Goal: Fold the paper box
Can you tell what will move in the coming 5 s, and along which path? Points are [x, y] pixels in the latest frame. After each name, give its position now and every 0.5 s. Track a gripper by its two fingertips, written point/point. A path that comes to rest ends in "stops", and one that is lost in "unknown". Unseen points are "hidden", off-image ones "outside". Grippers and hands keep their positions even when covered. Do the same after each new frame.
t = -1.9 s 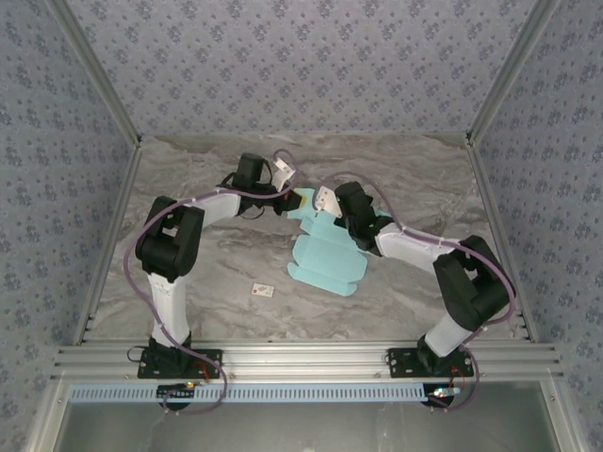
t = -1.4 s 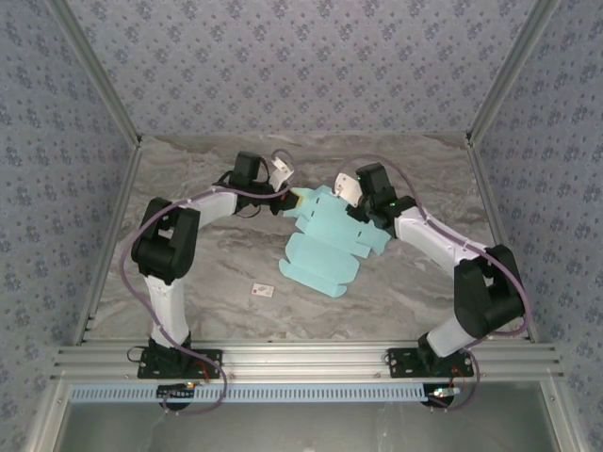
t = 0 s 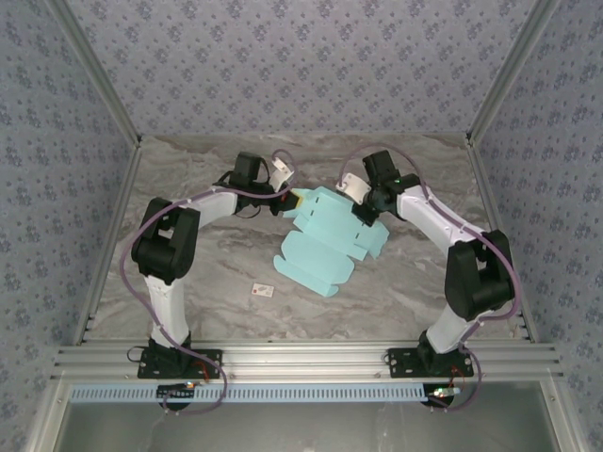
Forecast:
robot's left gripper: [301, 200]/[301, 200] [290, 191]/[296, 197] [275, 184]/[283, 188] [294, 199]/[301, 203] [296, 207]/[301, 212] [300, 210]/[304, 216] [301, 211]/[306, 217] [305, 210]/[309, 215] stops

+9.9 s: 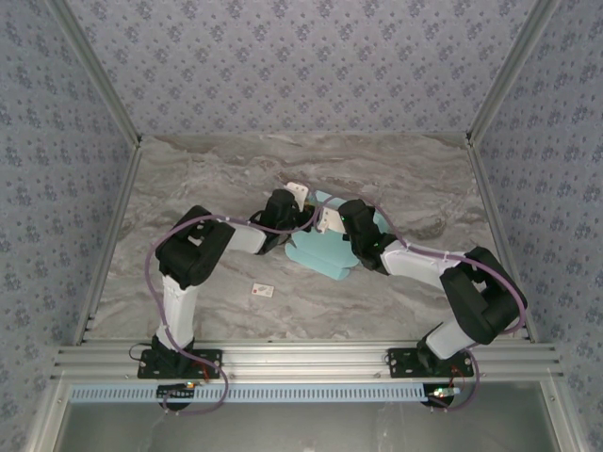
light teal paper box: [335, 234] [334, 234] [334, 232] [331, 232] [326, 233] stops
robot's left gripper: [311, 206]/[317, 208] [311, 206]/[314, 207] [310, 206]/[313, 206] [309, 205]/[312, 205] [300, 206]/[310, 207] [297, 207]/[308, 209] [301, 204]/[306, 205] [300, 207]/[304, 207] [299, 206]/[302, 205] [298, 200]/[307, 200] [292, 202]/[308, 205]
robot's right gripper: [354, 208]/[354, 207] [351, 206]/[351, 206] [348, 206]/[348, 205] [346, 205]/[346, 205] [345, 209]/[345, 208] [345, 210]/[345, 209] [343, 209]/[343, 209] [340, 212]/[341, 211] [337, 212]/[337, 211] [342, 211]/[342, 210] [346, 212]/[346, 212]

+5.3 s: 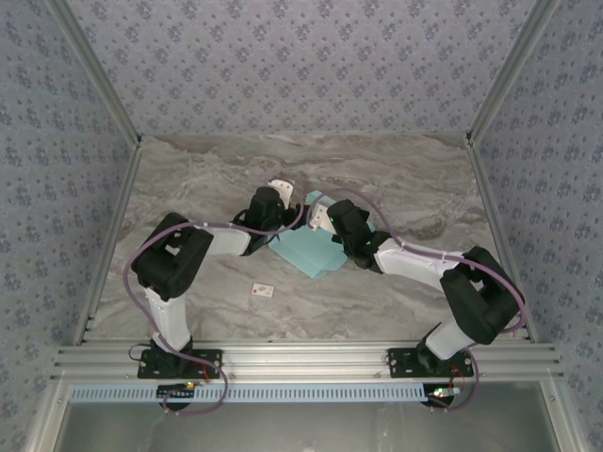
robot's left gripper: [291, 201]/[308, 206] [301, 194]/[315, 199] [303, 198]/[313, 202] [306, 198]/[314, 200] [311, 200]/[314, 200] [307, 199]/[313, 200] [300, 202]/[311, 205] [304, 201]/[312, 203] [308, 206]/[313, 207] [311, 207]/[313, 208] [314, 209]/[315, 210]

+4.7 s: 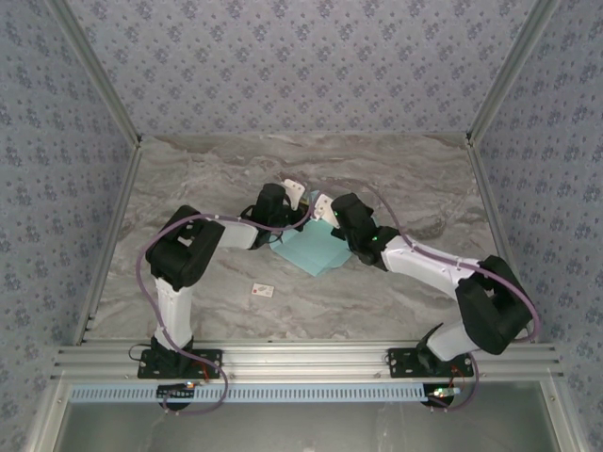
light teal paper box: [319, 233] [326, 242] [332, 251] [336, 256] [335, 257] [334, 259] [334, 259] [331, 252] [324, 232] [318, 222] [315, 219]
robot's left gripper: [312, 207]/[313, 208] [317, 212]/[317, 213] [326, 219]/[328, 221] [325, 223]/[328, 224] [325, 222]/[328, 225] [325, 222]/[328, 225] [325, 223]/[327, 224] [319, 221]/[320, 221] [298, 202]/[300, 203] [284, 199]/[286, 199] [283, 197]/[284, 197]
robot's right gripper: [343, 212]/[348, 203] [340, 206]/[355, 193] [344, 198]/[360, 194] [334, 201]/[348, 201] [330, 209]/[343, 209] [327, 212]/[340, 211] [326, 211]/[340, 210] [342, 189]/[357, 190] [366, 185]/[386, 186] [338, 194]/[358, 192] [328, 197]/[348, 195]

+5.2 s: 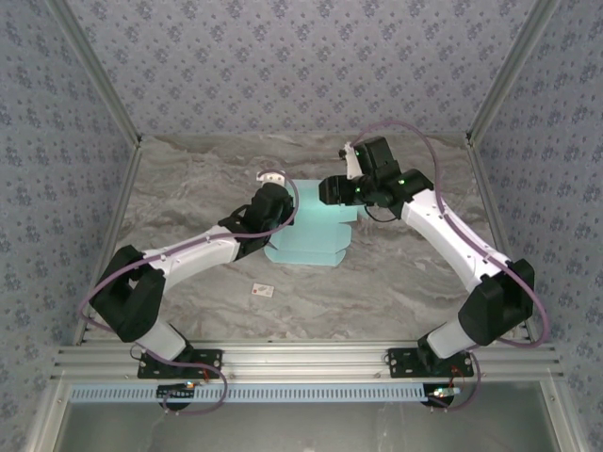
light teal paper box: [315, 219] [311, 221] [309, 221] [308, 220] [305, 218] [303, 217] [301, 217] [301, 217] [301, 218] [299, 219] [297, 223]
robot's left gripper: [282, 197]/[284, 197] [277, 199]/[279, 199] [274, 201]/[276, 201] [274, 200]/[276, 200] [271, 198]/[272, 198] stops
robot's right gripper: [323, 193]/[342, 192] [316, 189]/[330, 192] [319, 186]/[326, 191] [320, 186]/[328, 191] [332, 190]/[349, 196] [328, 221]/[349, 222] [329, 217]/[349, 221] [326, 209]/[345, 213] [320, 207]/[337, 210] [312, 210]/[327, 210] [311, 216]/[322, 214]

